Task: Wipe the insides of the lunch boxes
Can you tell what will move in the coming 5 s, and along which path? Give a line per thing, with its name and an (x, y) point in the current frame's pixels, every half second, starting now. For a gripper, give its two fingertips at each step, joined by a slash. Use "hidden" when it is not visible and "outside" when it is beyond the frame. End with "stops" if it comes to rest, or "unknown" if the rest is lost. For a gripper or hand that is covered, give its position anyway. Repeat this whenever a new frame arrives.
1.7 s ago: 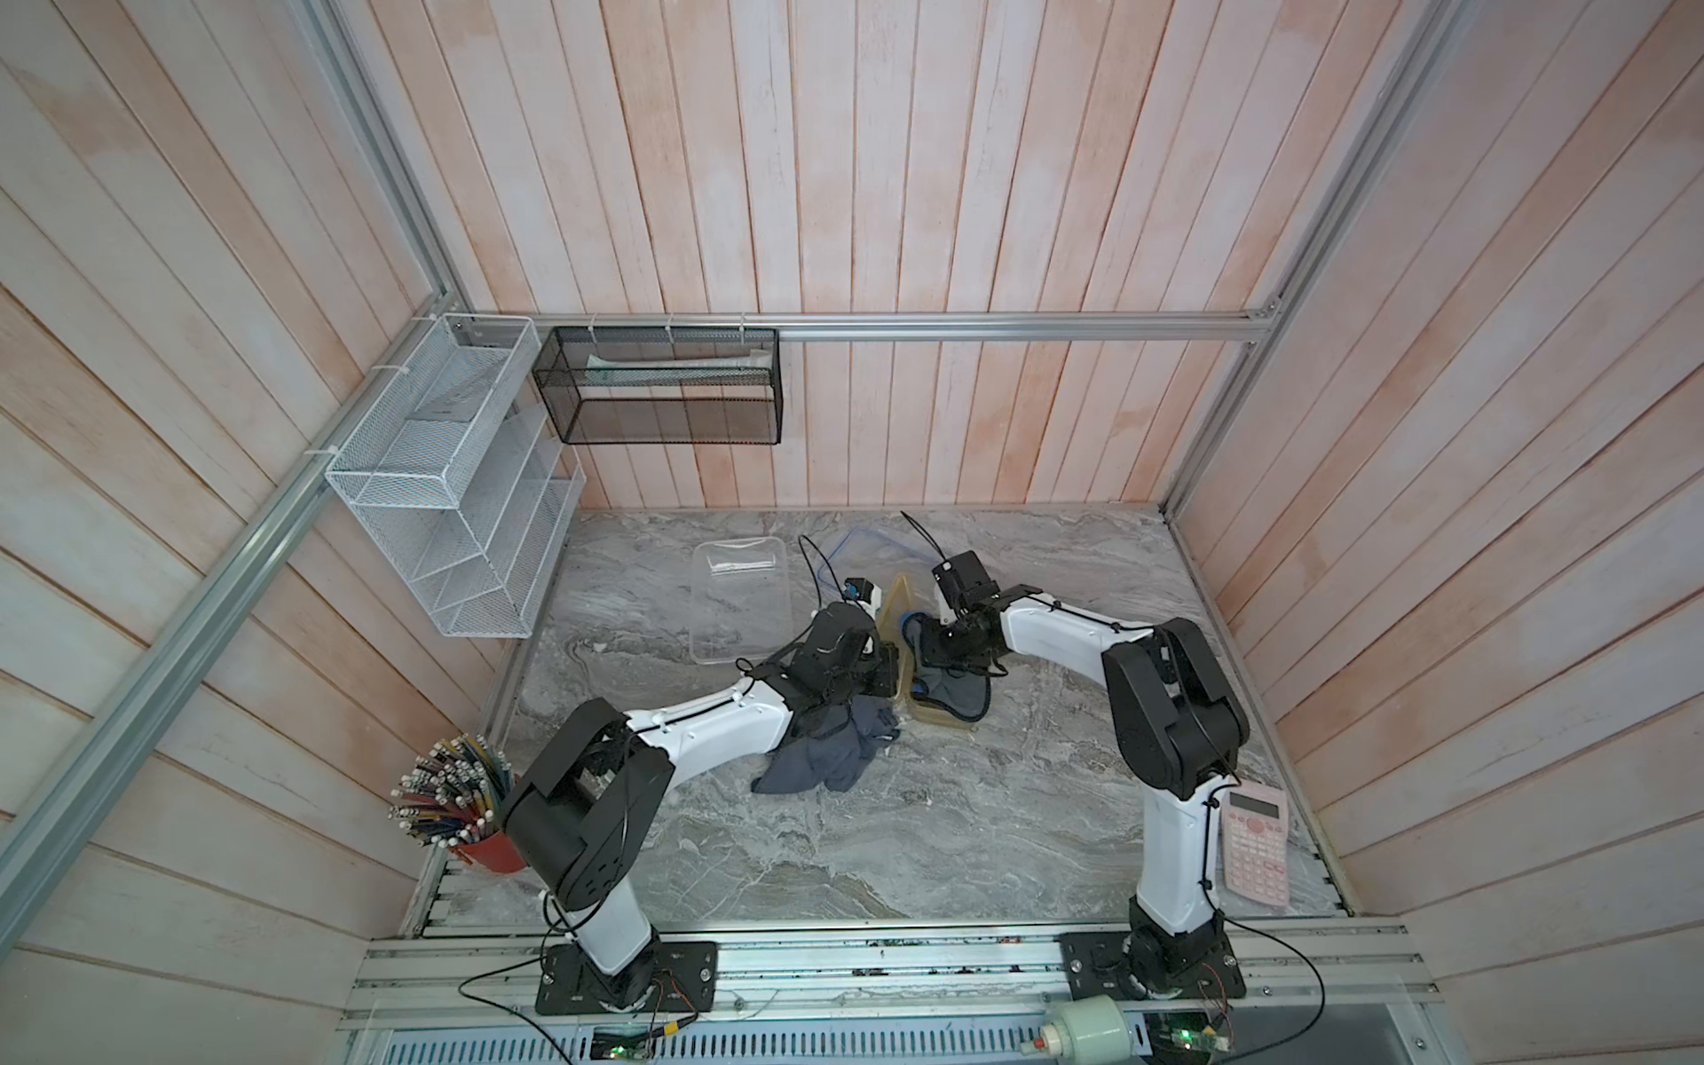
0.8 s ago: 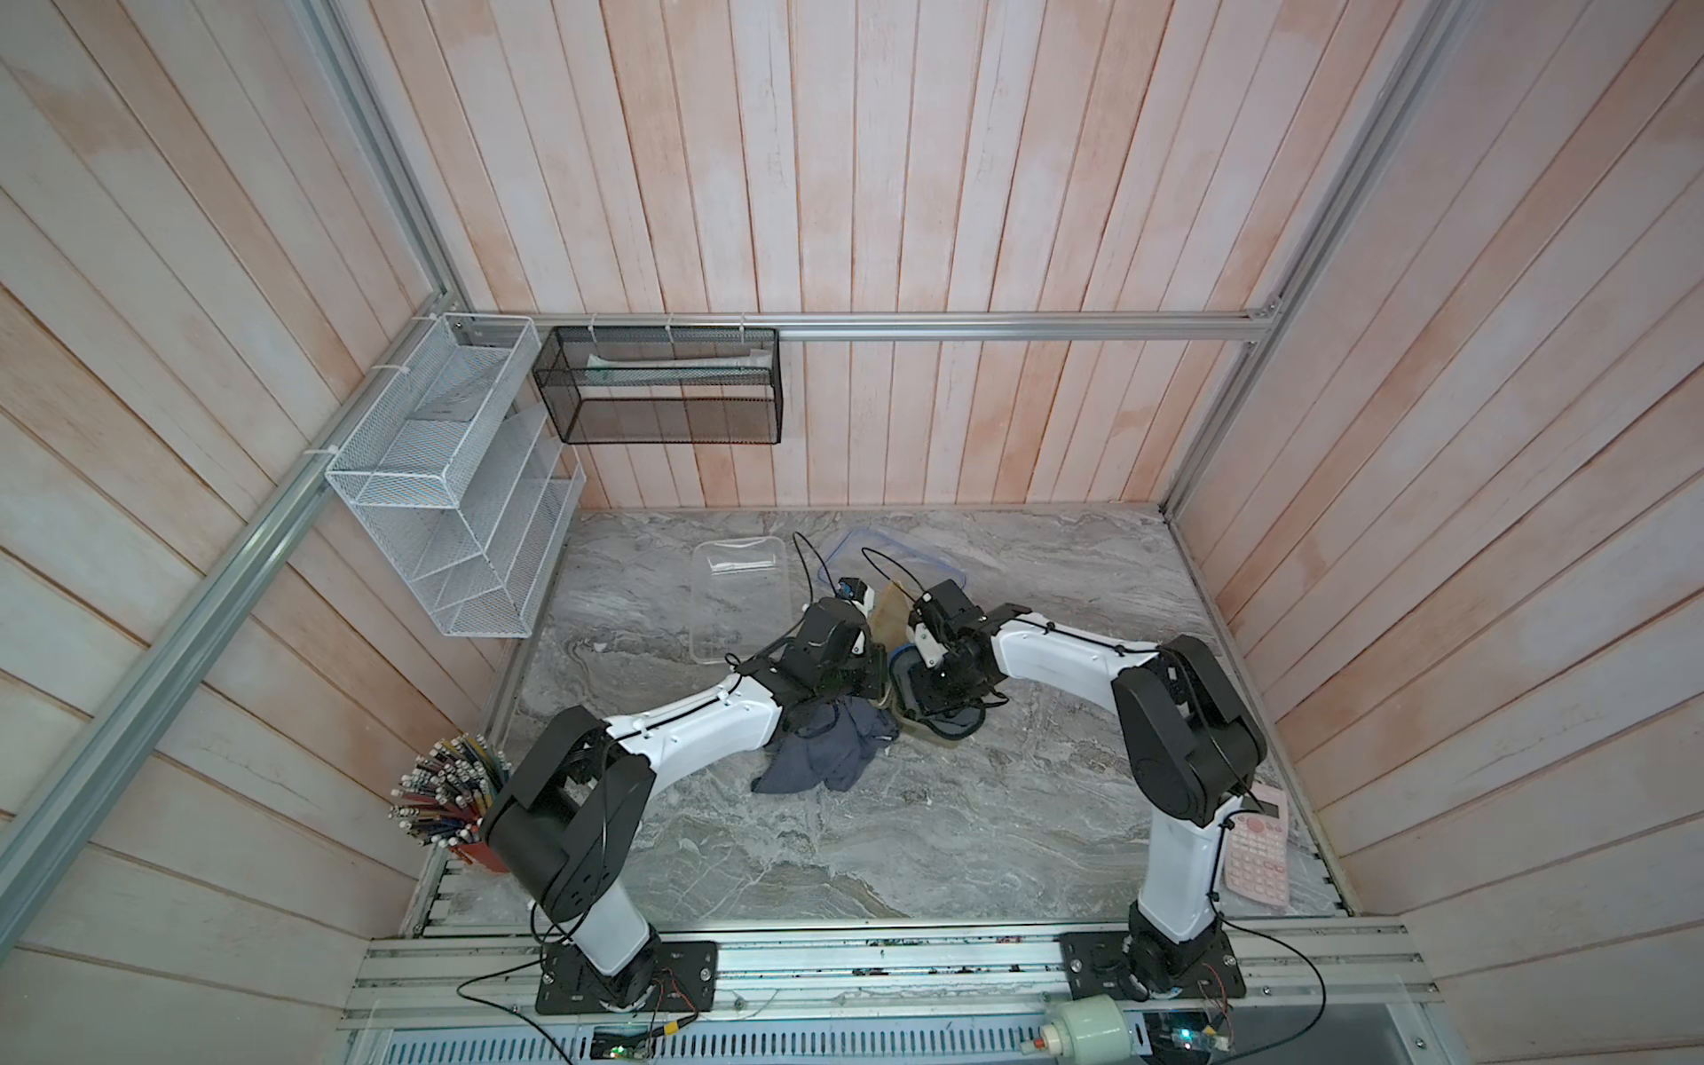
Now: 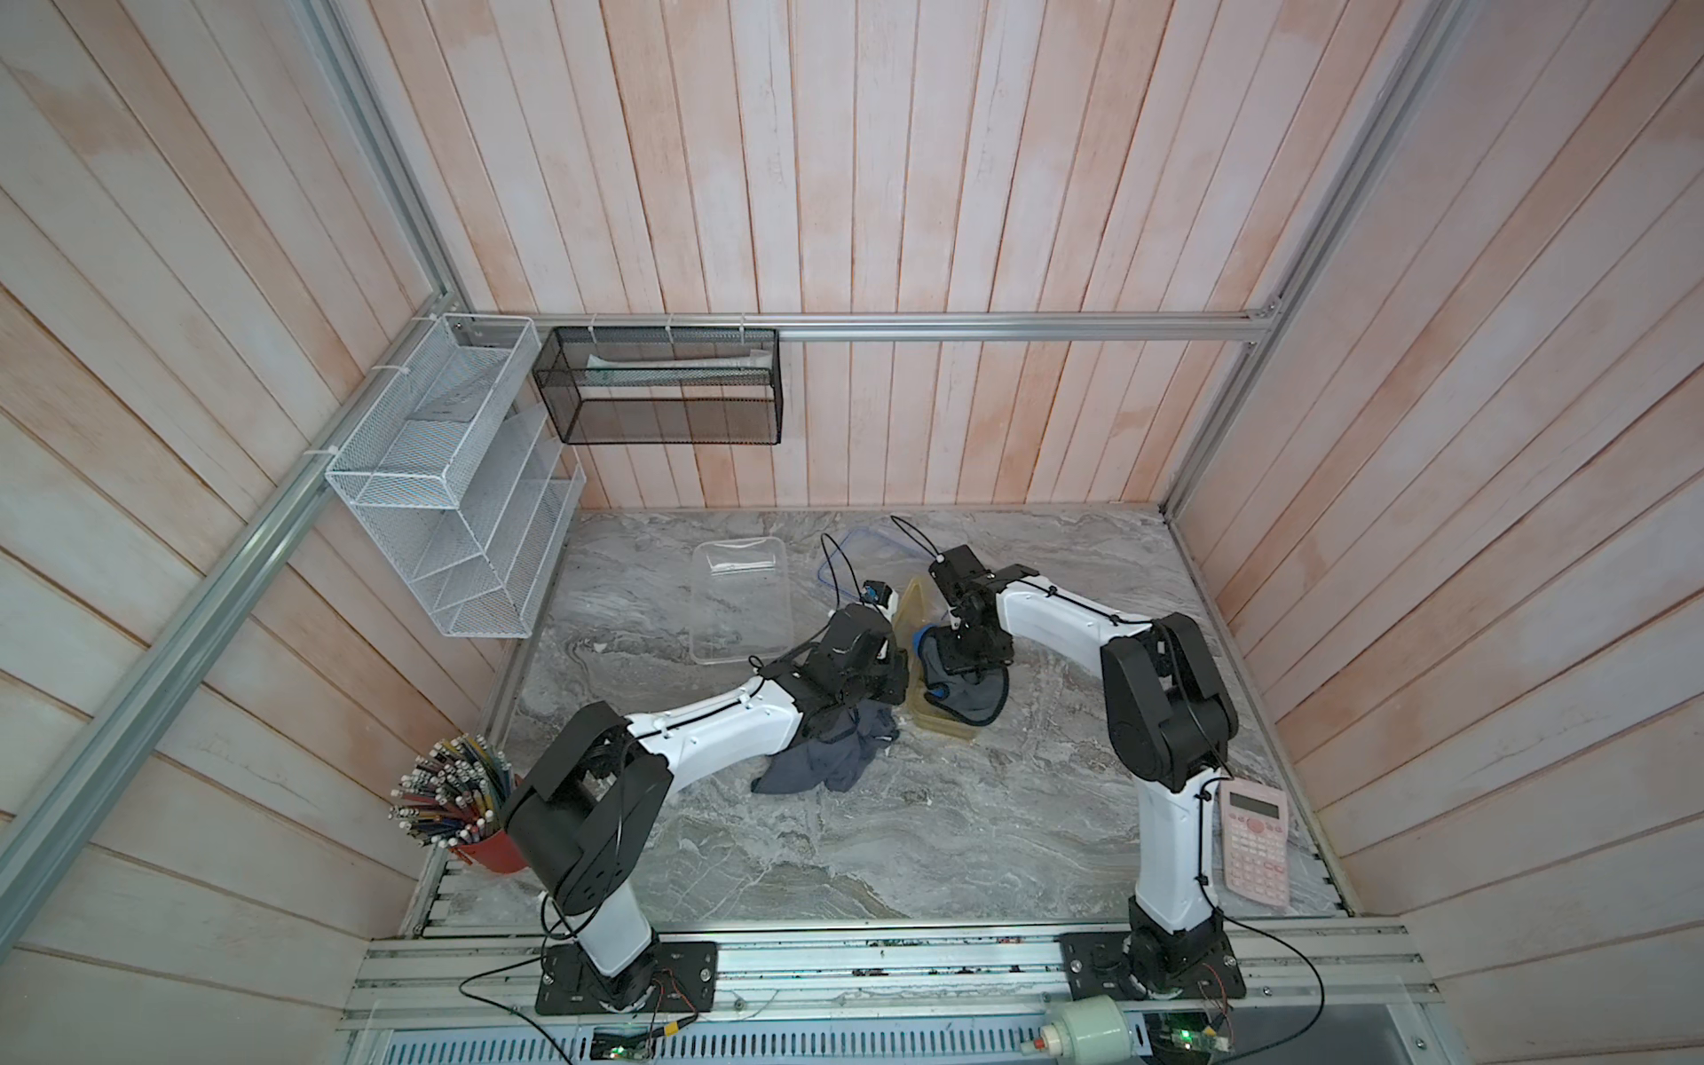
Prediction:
robot's right gripper: (965, 664)/(968, 663) (924, 657)/(927, 657) (905, 699)/(908, 698) (950, 699)/(954, 697) (980, 663)/(983, 661) (978, 663)/(981, 662) (969, 691)/(972, 690) (915, 708)/(917, 707) (928, 691)/(931, 691) (964, 653)/(967, 653) (979, 669)/(983, 668)

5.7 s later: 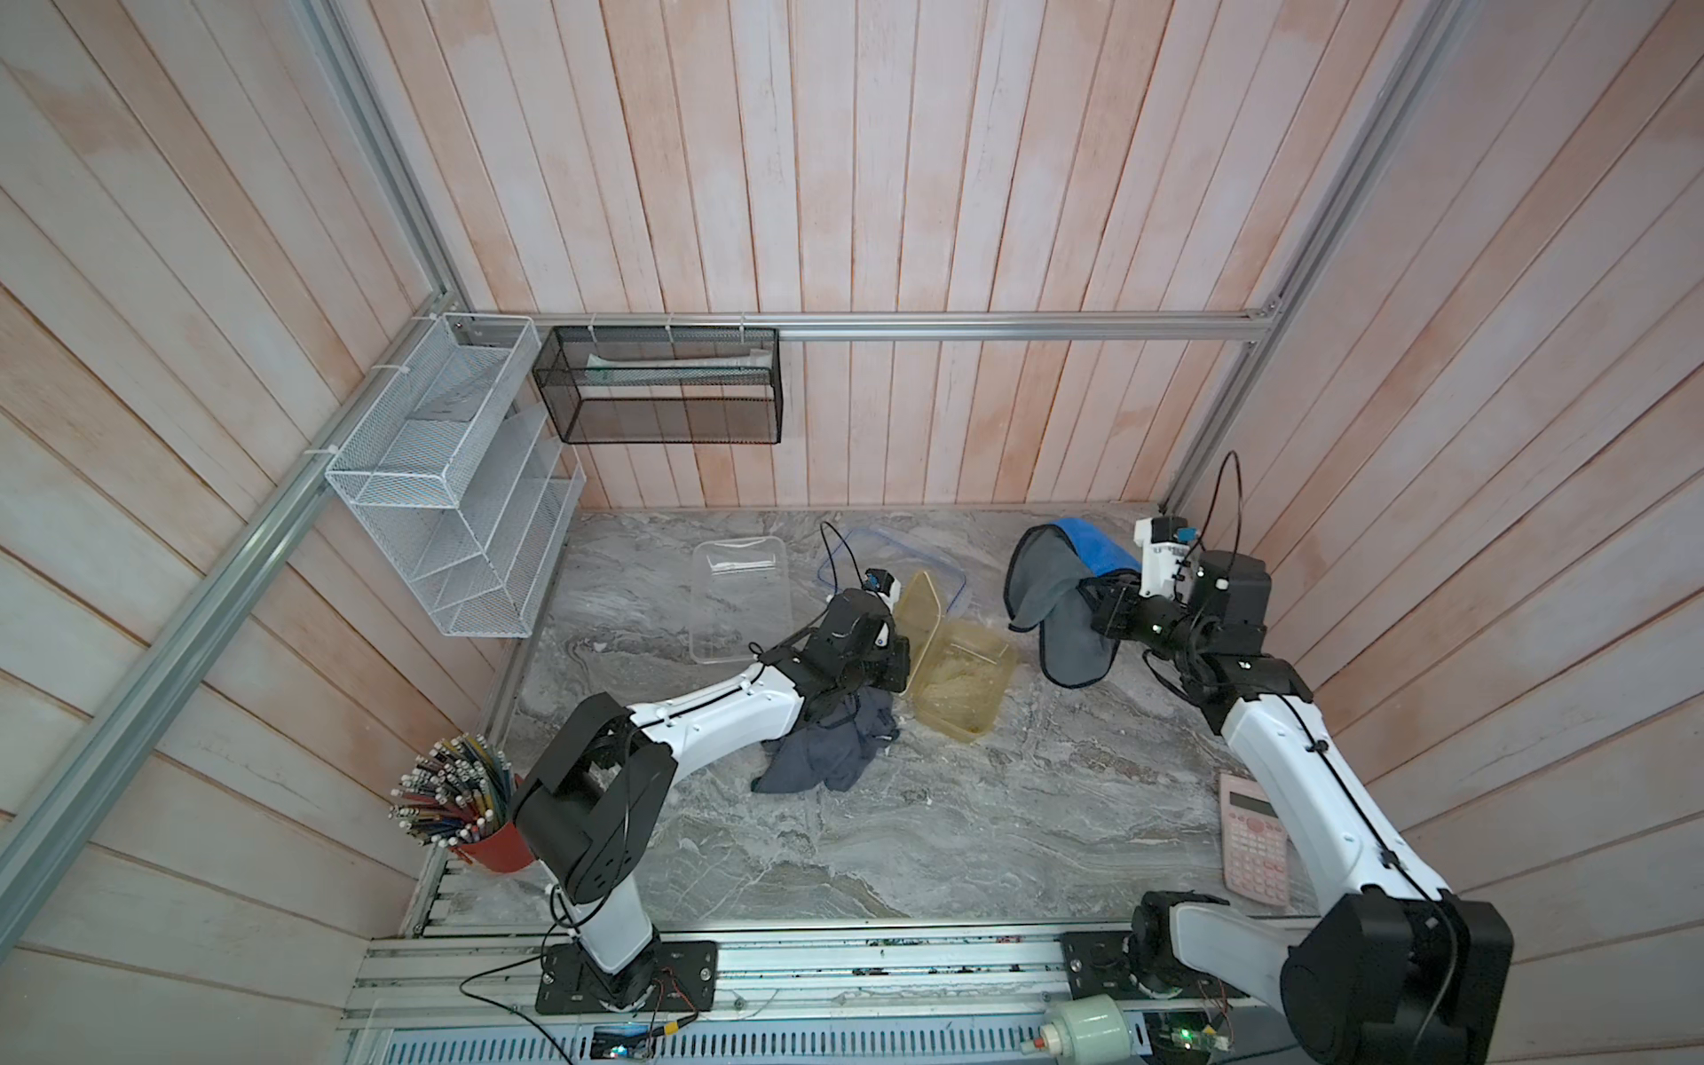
yellow translucent lunch box with lid: (950, 660) (961, 663) (969, 668) (963, 666) (957, 661) (956, 660) (957, 660) (961, 656) (967, 645) (973, 637) (978, 633)
grey and blue black-edged cloth: (1070, 599) (1084, 618) (1086, 687) (1086, 685) (1106, 676) (1110, 676) (1110, 659) (1106, 643) stops
robot's left gripper: (901, 649)/(908, 650) (914, 647)/(920, 649) (919, 654)/(925, 655) (911, 652)/(918, 653) (907, 650)/(913, 651) (909, 646)/(915, 646) (911, 647)/(917, 647) (912, 642)/(918, 642) (920, 632)/(926, 632) stops
robot's right gripper: (1080, 582)/(1083, 583) (1100, 599)/(1103, 600) (1099, 670)/(1103, 673) (1094, 657)/(1119, 673) (1112, 621)/(1167, 645) (1110, 608)/(1163, 627) (1108, 577)/(1153, 595) (1099, 583)/(1152, 589) (1093, 629)/(1155, 627) (1096, 653)/(1161, 657) (1083, 643)/(1147, 647)

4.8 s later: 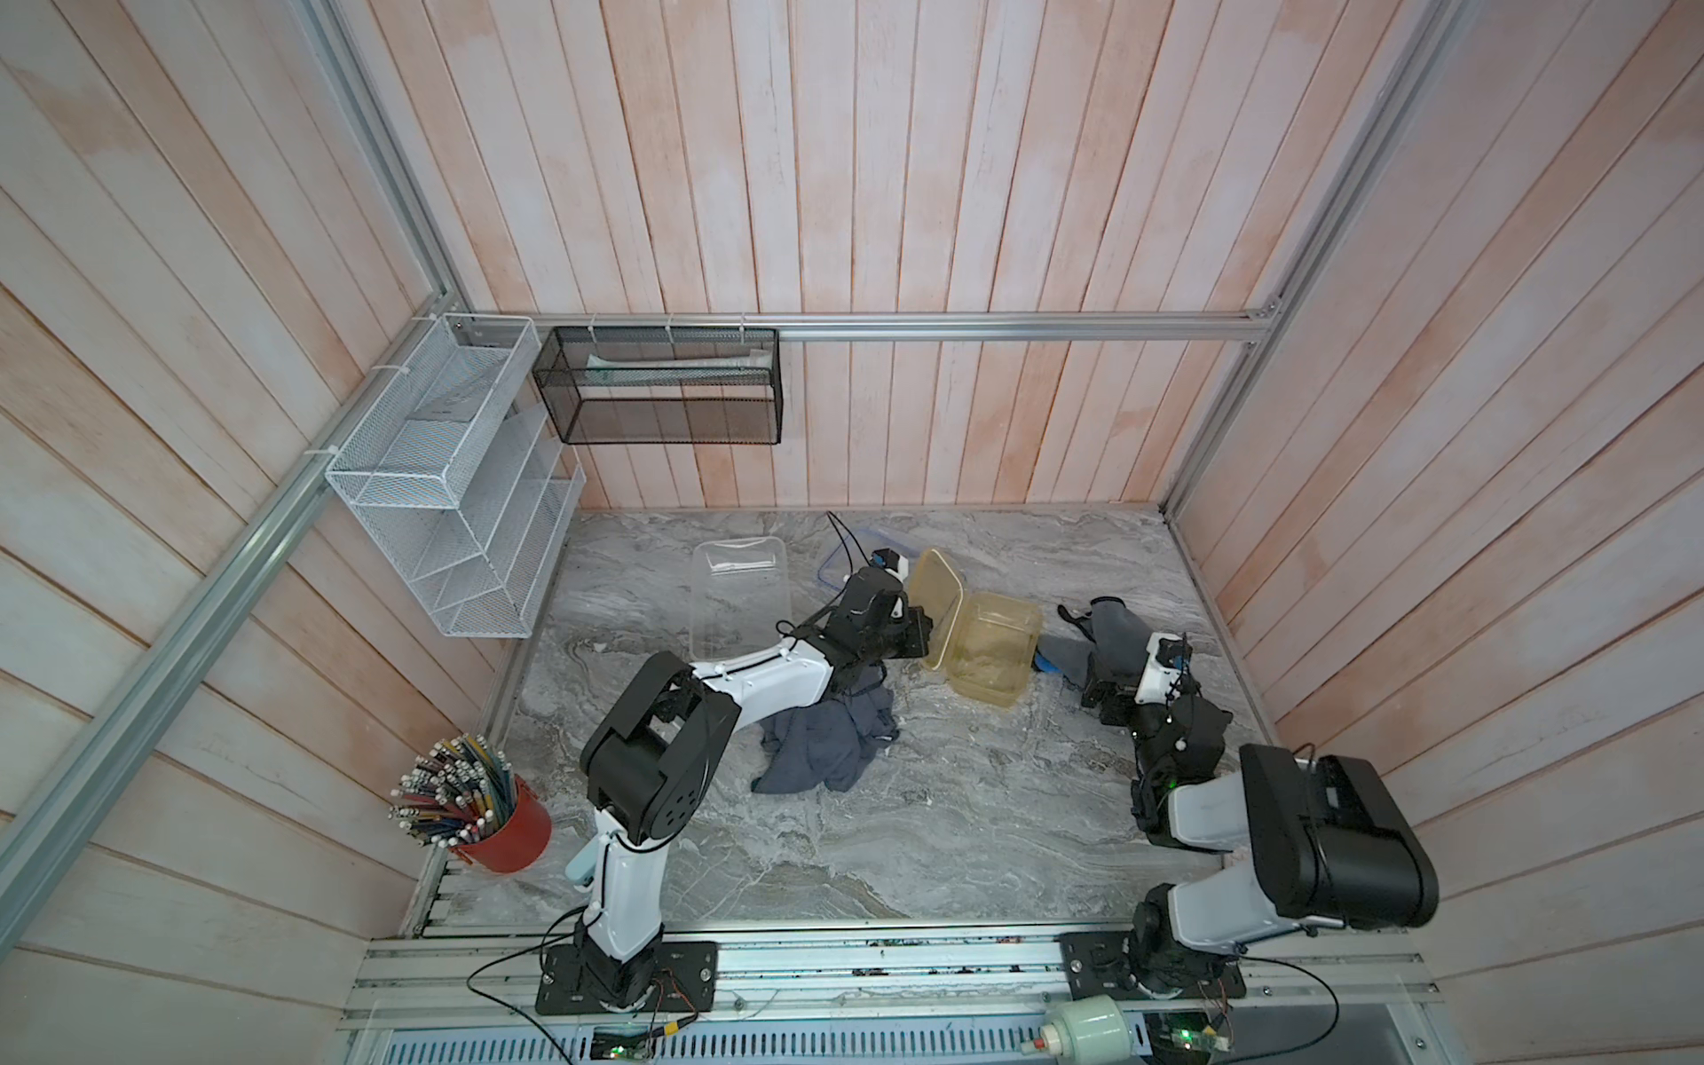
yellow translucent lunch box with lid: (975, 634) (983, 631) (977, 631) (972, 632) (958, 640) (912, 644) (867, 646) (847, 648) stops
crumpled dark blue-grey cloth: (828, 735) (828, 735) (828, 735) (828, 735) (828, 735) (823, 736) (806, 742) (794, 747) stops
robot's left gripper: (926, 624)/(932, 624) (932, 625)/(938, 624) (927, 611)/(933, 611) (925, 612)/(934, 612) (910, 622)/(916, 622) (863, 624)/(870, 623) (812, 640)/(818, 639) (782, 639)/(796, 635) (751, 657)/(809, 638) (673, 667)/(734, 640) (588, 677)/(653, 651)

